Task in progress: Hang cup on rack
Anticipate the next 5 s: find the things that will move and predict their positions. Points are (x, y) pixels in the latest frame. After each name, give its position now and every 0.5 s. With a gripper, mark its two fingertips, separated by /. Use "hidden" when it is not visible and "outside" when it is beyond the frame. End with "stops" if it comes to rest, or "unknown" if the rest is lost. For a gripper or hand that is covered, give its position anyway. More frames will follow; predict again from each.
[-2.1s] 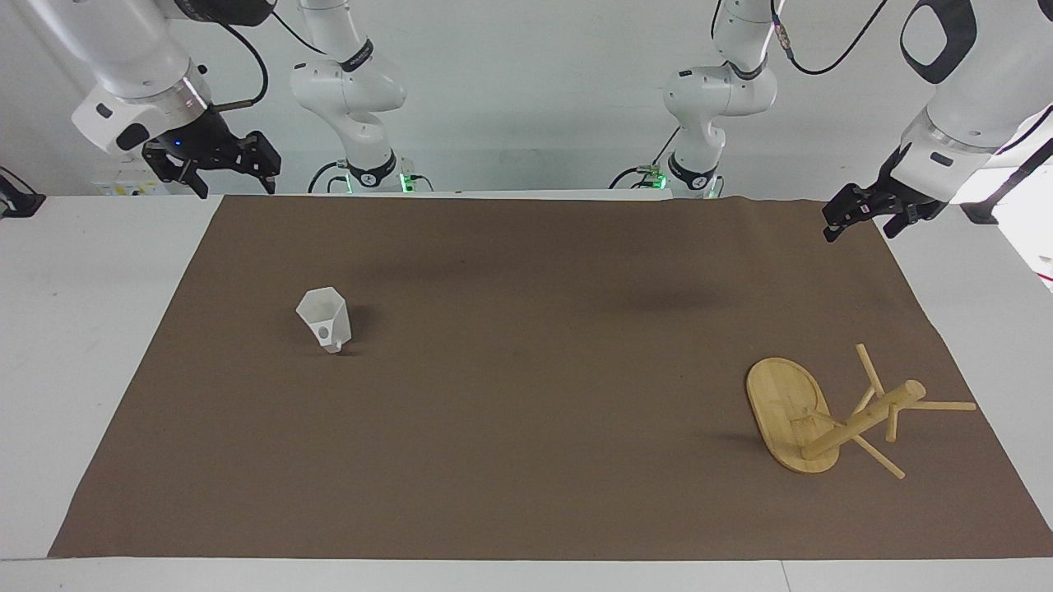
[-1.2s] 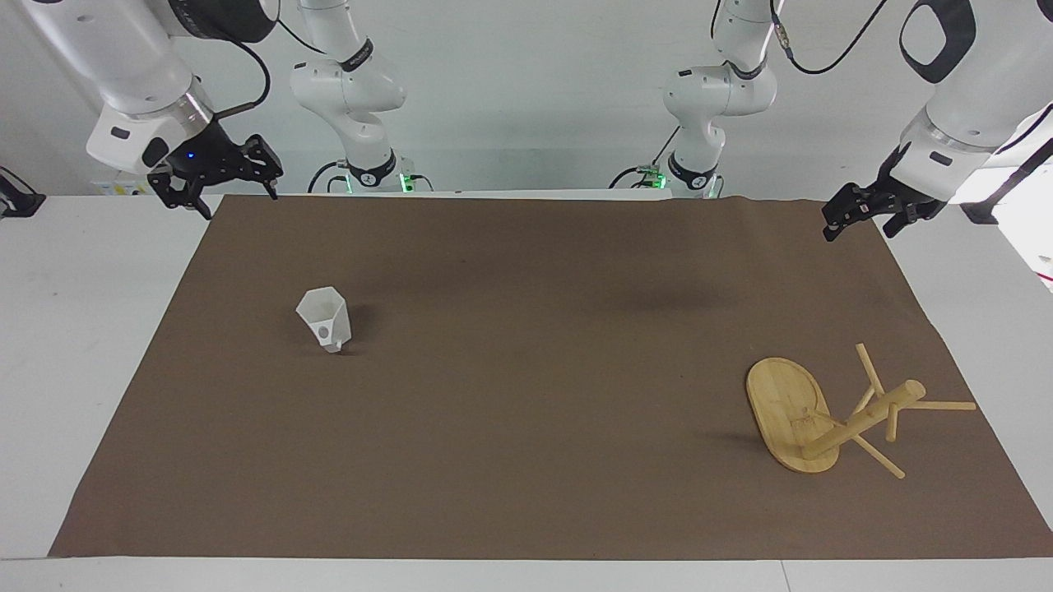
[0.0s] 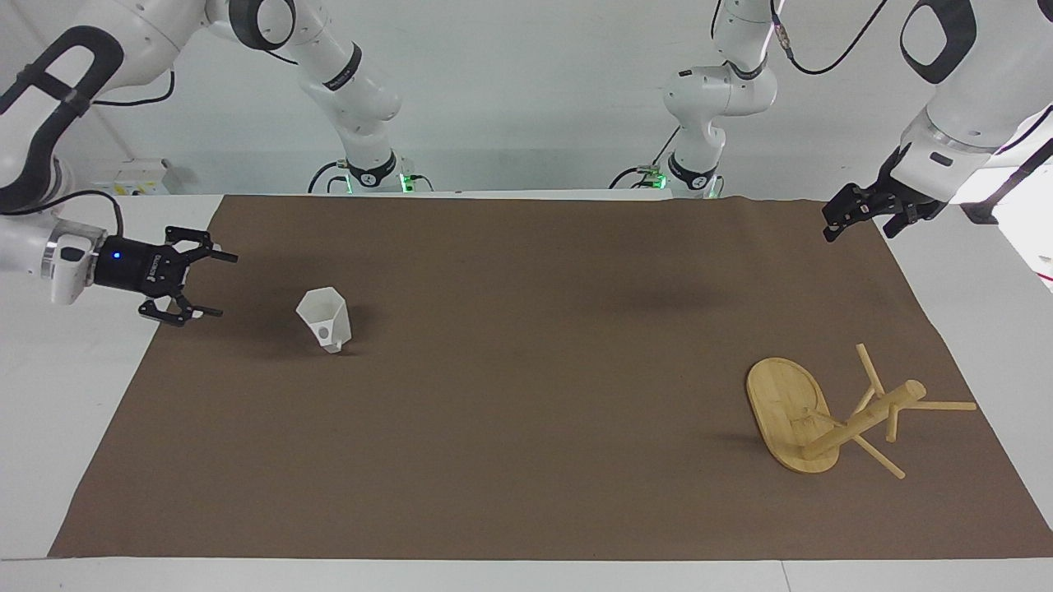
white faceted cup: (326, 319) (326, 319) (326, 319) (326, 319) (326, 319) (326, 319) (328, 317) (332, 315) (368, 320) (478, 332) (573, 324)
robot's left gripper: (829, 239)/(885, 235) (829, 239)/(884, 235) (828, 239)/(884, 235) (828, 239)/(884, 235) (828, 239)/(884, 235) (828, 239)/(884, 235) (828, 239)/(884, 235) (828, 239)/(884, 235) (828, 239)/(884, 235) (828, 239)/(884, 235) (761, 258)/(812, 250)
robot's right gripper: (224, 313)/(237, 263) (259, 330)/(265, 286) (277, 345)/(282, 304) (292, 348)/(298, 308) (314, 348)/(317, 309) (323, 341)/(325, 304) (334, 337)/(335, 301) (342, 333)/(341, 304) (380, 342)/(379, 309) (501, 357)/(500, 320) (582, 353)/(586, 315)

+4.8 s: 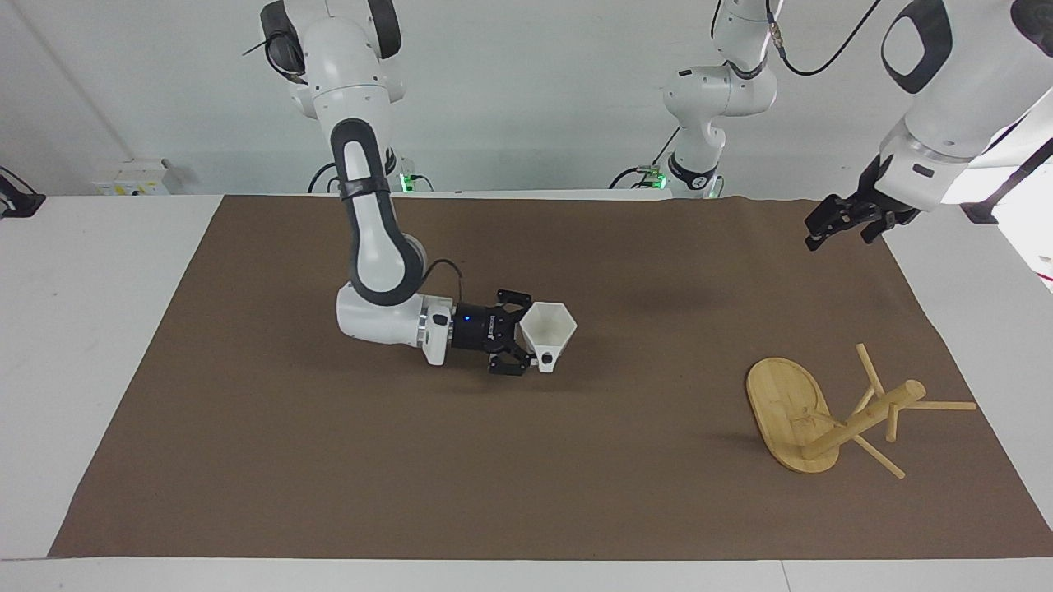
white faceted cup: (546, 334) (618, 308) (636, 295) (640, 296) (641, 296) (643, 300) (671, 335) (751, 368) (772, 388) (780, 403) (790, 407)
robot's left gripper: (810, 248)/(862, 240) (697, 270)/(744, 259) (664, 294)/(709, 280) (641, 289)/(682, 275) (650, 282)/(659, 279) (656, 285)/(658, 285) (680, 321)/(681, 321) (755, 345)/(755, 344) (773, 366)/(774, 365) (783, 381)/(783, 380) (792, 381)/(792, 380)
robot's right gripper: (555, 357)/(557, 319) (624, 331)/(627, 294) (641, 318)/(643, 283) (642, 318)/(644, 283) (643, 317)/(645, 282) (637, 326)/(642, 283) (583, 363)/(592, 316) (467, 381)/(470, 335) (343, 359)/(348, 310) (251, 292)/(286, 246) (211, 212)/(270, 193)

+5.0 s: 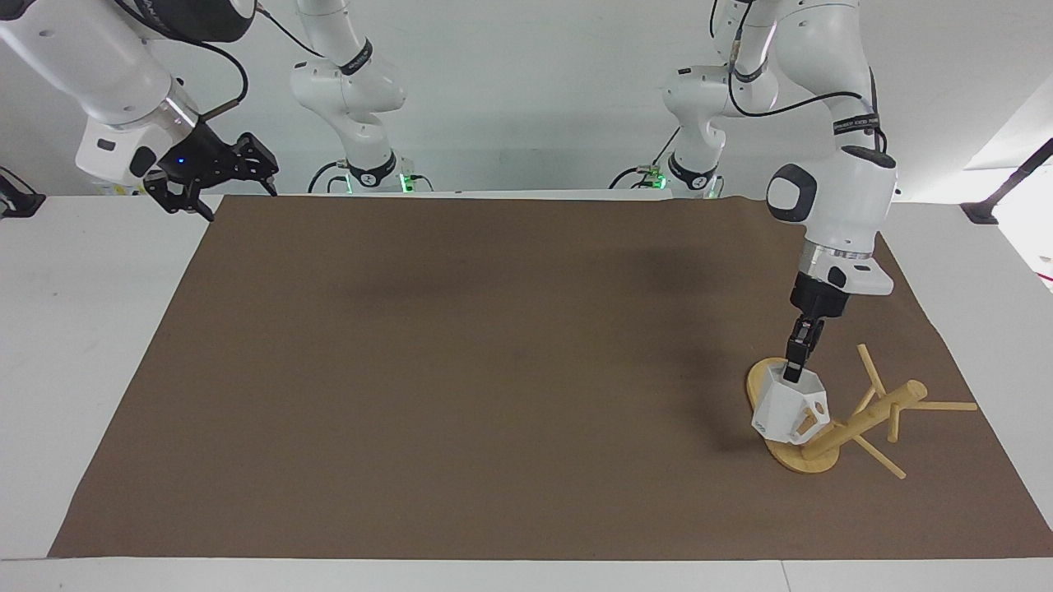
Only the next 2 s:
white faceted cup: (790, 406) (797, 412) (809, 424) stops
robot's left gripper: (790, 381)/(791, 380) (798, 378)/(800, 376) (788, 357)/(808, 339) (812, 274)/(858, 261) (833, 227)/(889, 223)
robot's right gripper: (212, 214)/(271, 192) (214, 192)/(274, 190) stops

